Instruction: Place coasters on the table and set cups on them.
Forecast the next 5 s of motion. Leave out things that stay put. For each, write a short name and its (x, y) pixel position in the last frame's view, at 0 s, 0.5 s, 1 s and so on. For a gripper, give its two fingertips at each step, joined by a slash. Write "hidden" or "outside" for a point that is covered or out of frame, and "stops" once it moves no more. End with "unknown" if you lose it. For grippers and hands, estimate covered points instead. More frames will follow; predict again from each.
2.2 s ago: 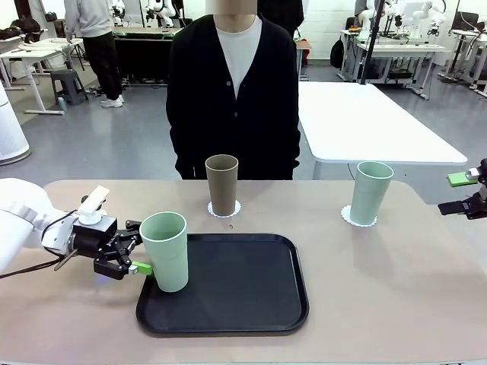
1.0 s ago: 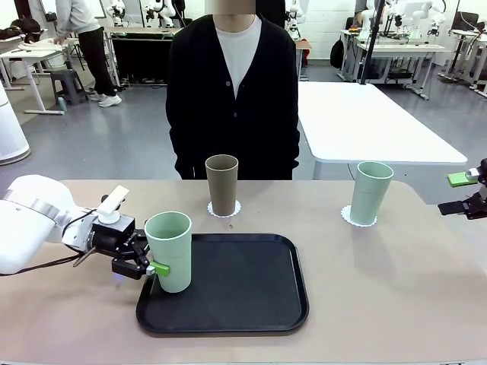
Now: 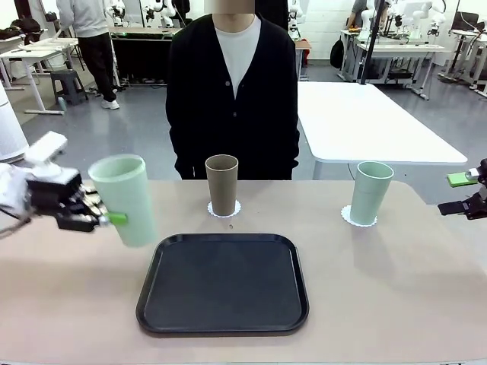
light green cup: (126, 200) (109, 185) (92, 169) (72, 154) (49, 146) (57, 151) (65, 156) (71, 167) (71, 178) (72, 184) (74, 190)
robot's left gripper: (129, 223)/(144, 199) (107, 188)/(124, 166) (108, 189)/(125, 167) (74, 169)/(86, 153) (53, 159)/(61, 144) (55, 159)/(62, 144) (64, 164)/(72, 149) (74, 181)/(83, 167) (71, 191)/(81, 177) (74, 197)/(85, 183) (75, 201)/(87, 186)

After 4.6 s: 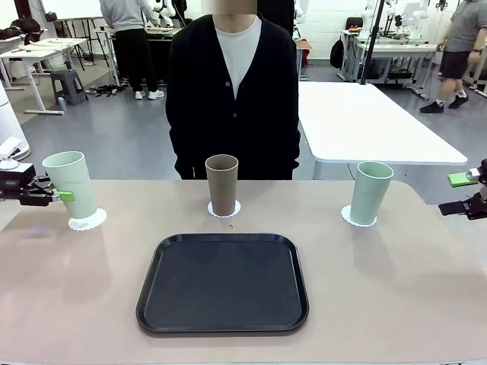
light green cup: (72, 185) (75, 192) stops
robot's left gripper: (74, 197)/(85, 182) (76, 202)/(87, 188) (77, 205)/(88, 190) (76, 207)/(89, 191) (73, 210)/(88, 193) (70, 211)/(85, 193) (66, 215)/(81, 198) (41, 211)/(55, 192) outside/(1, 151) outside/(1, 159) (11, 199)/(16, 179)

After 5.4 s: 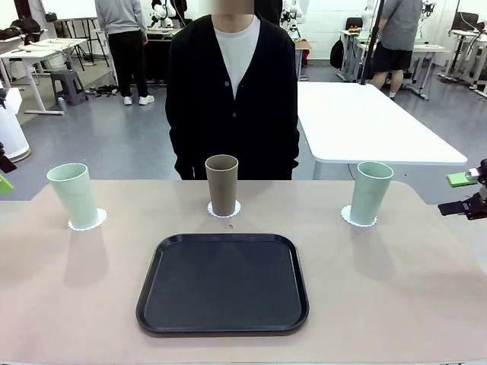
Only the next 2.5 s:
robot's left gripper: (8, 191)/(13, 172) (10, 191)/(14, 172) outside outside outside outside

